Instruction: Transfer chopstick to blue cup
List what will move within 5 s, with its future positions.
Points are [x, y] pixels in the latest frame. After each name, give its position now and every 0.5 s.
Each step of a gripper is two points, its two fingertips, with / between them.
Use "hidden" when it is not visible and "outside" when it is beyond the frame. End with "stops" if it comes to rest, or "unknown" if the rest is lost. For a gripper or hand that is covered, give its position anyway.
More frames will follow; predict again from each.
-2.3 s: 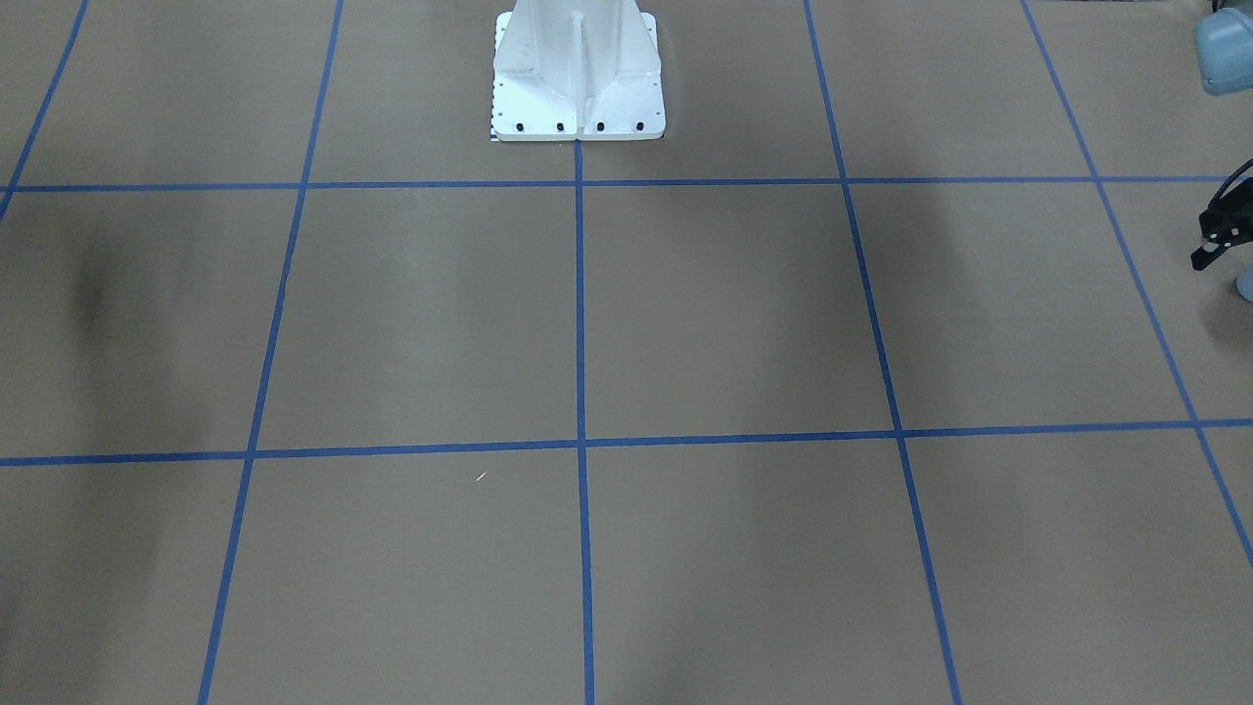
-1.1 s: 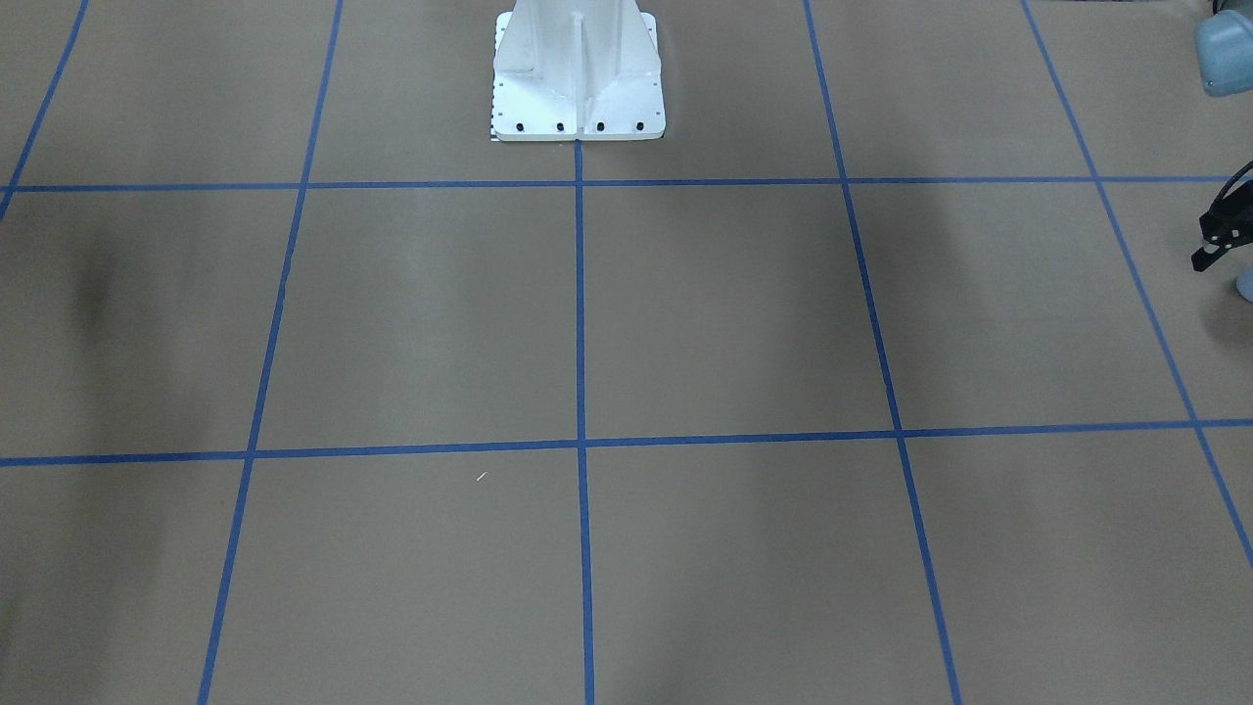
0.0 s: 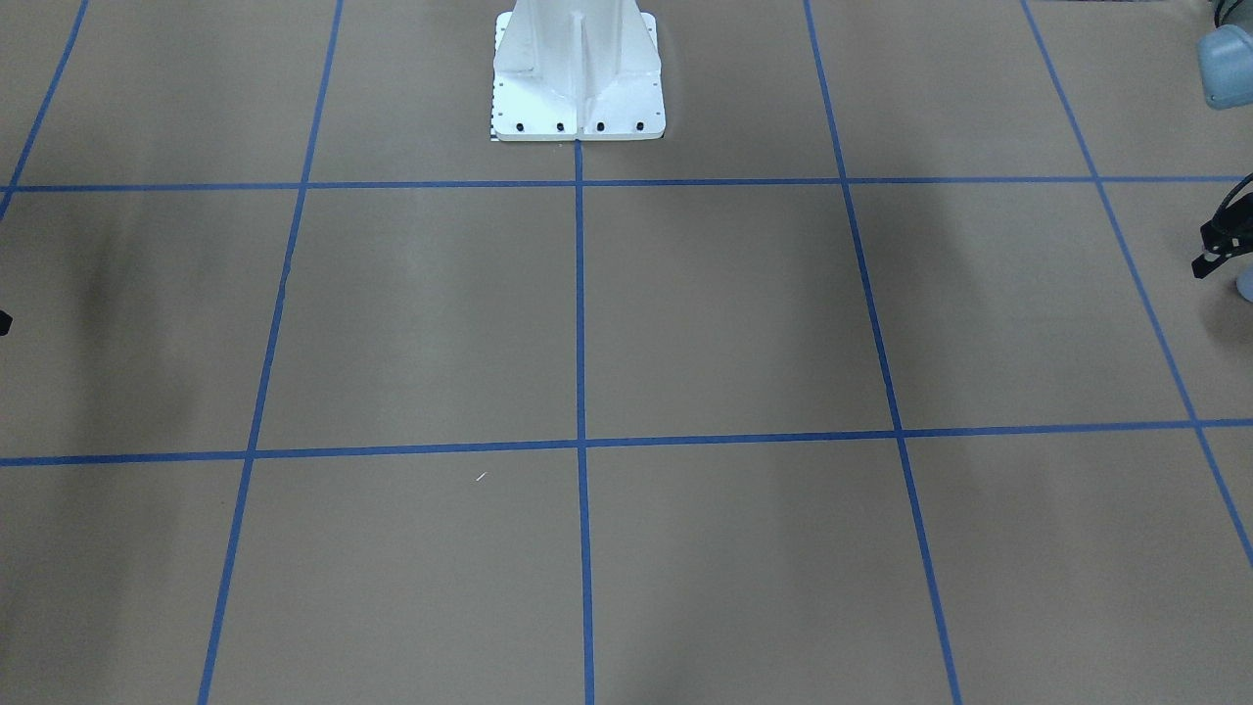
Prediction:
robot's left gripper: outside/[1197, 274] outside/[1229, 267] outside outside outside outside outside outside outside/[1248, 251] outside outside
robot's right gripper: outside [14, 333]/outside [38, 334]/outside [60, 334]/outside [75, 333]/outside [80, 335]/[0, 347] [75, 342]/outside [69, 349]/outside [68, 351]/outside [68, 353]/outside [80, 359]/outside

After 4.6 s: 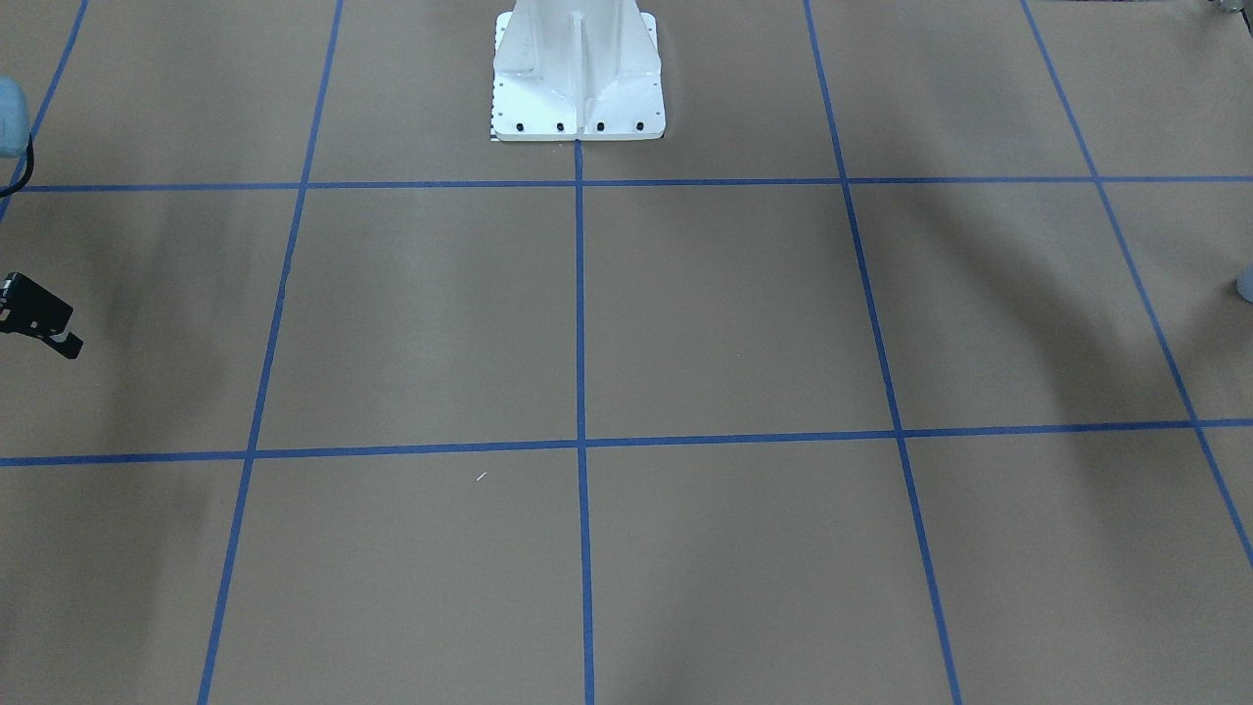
blue cup: [1249, 284] [1242, 285] [1205, 280] [1146, 270] [889, 300] [689, 328] [612, 344] [577, 345] stops
robot's left gripper: outside outside outside [1178, 248]/[1174, 249] [853, 288]/[849, 289] [638, 322]/[633, 323] [568, 337]/[564, 338] [559, 328]/[536, 331] [609, 320]/[537, 328] [690, 324]/[612, 330] [702, 328]/[625, 335]
robot's right gripper: [69, 354]/outside [82, 360]/[1, 368] [85, 362]/[3, 370] [85, 362]/[4, 370] [70, 366]/outside [57, 367]/outside [56, 366]/outside [56, 366]/outside outside outside outside

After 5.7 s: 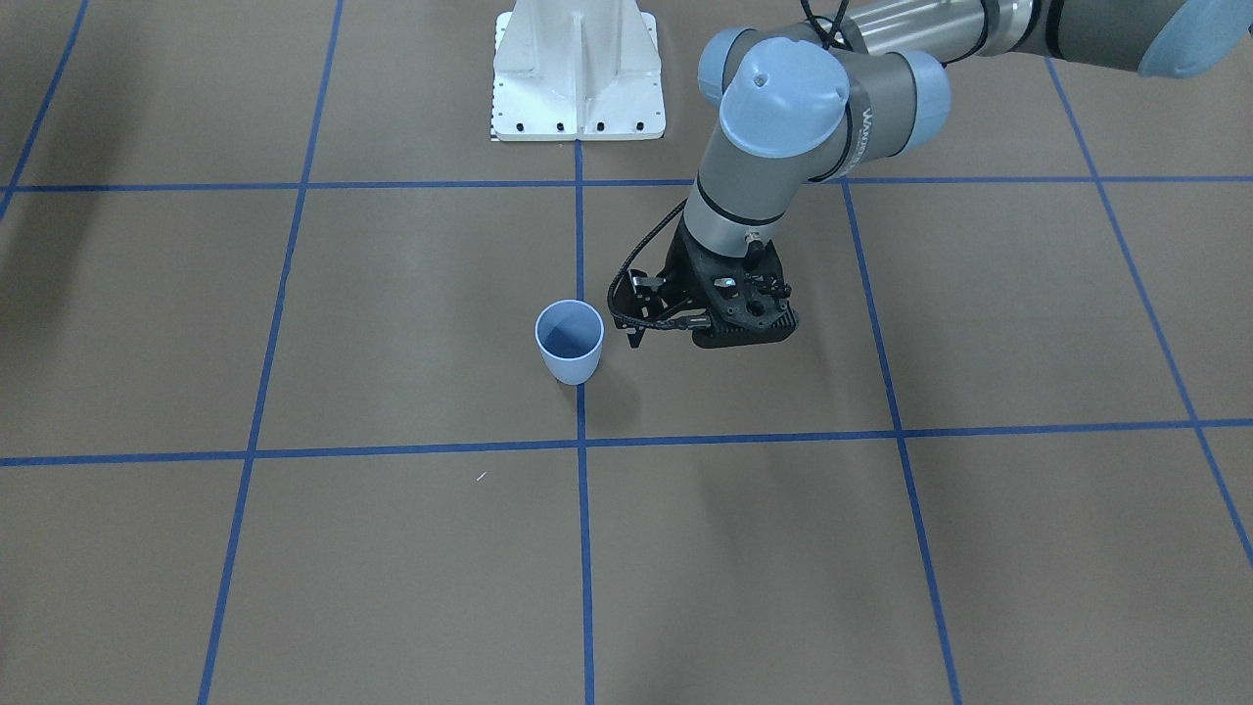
pink chopstick: hidden hidden hidden hidden hidden [18, 341] [183, 338] [443, 331] [529, 307] [546, 292] [535, 282]
robot's left gripper: [710, 332]/[635, 339] [708, 332]/[634, 338] [708, 331]/[633, 338] [707, 331]/[633, 337] [712, 331]/[638, 337] [800, 326]/[726, 327] [908, 328]/[833, 324] [923, 333]/[849, 328] stops
robot's right gripper: outside outside outside outside outside outside [124, 233]/[115, 233] [418, 256]/[410, 256] [517, 242]/[509, 241] [513, 210]/[505, 209] [499, 216]/[491, 214]

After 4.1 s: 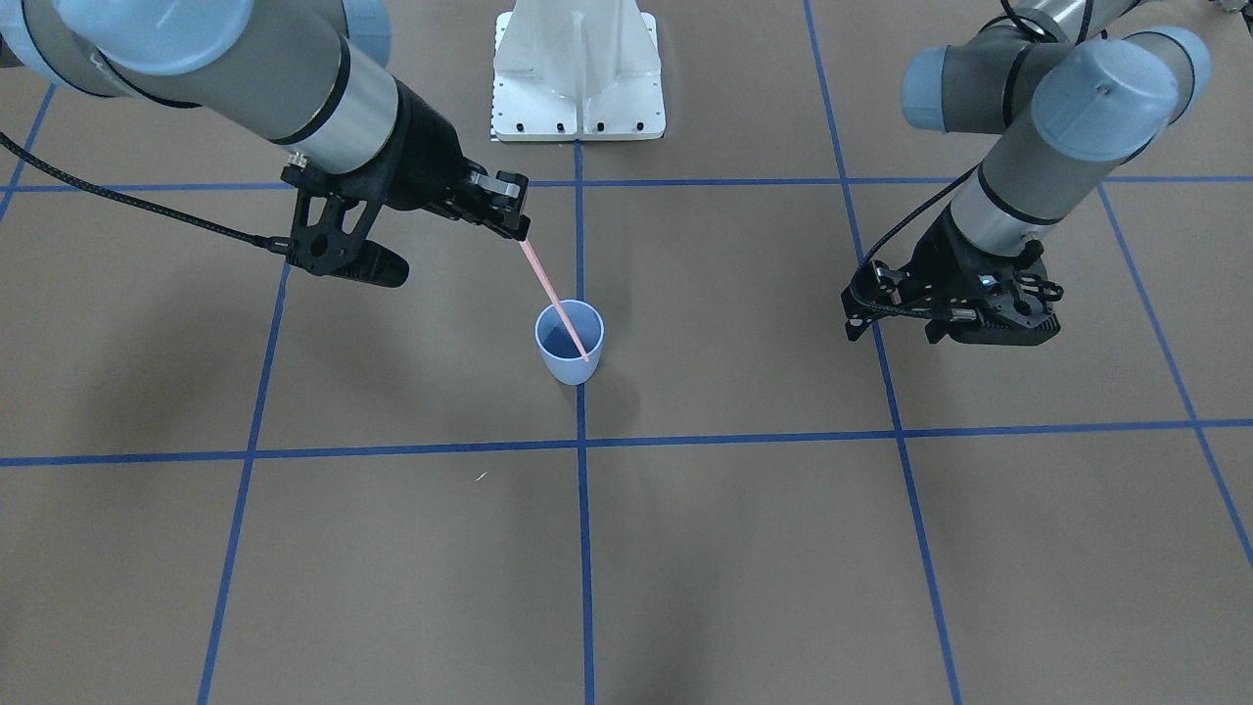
pink chopstick: [554, 300] [543, 289] [534, 288] [531, 308] [529, 323] stops
robot's left gripper: [924, 337]/[851, 333] [924, 337]/[850, 333] [923, 336]/[849, 331] [923, 337]/[850, 333] [925, 338]/[851, 334] [964, 344]/[887, 335] [1076, 344]/[996, 329] [1176, 334]/[1096, 315] stops
robot's right gripper: [521, 232]/[513, 231] [506, 209]/[498, 208] [501, 218]/[494, 217] [514, 230]/[492, 226] [507, 243]/[466, 235] [296, 334]/[236, 320] [84, 383]/outside outside outside outside outside

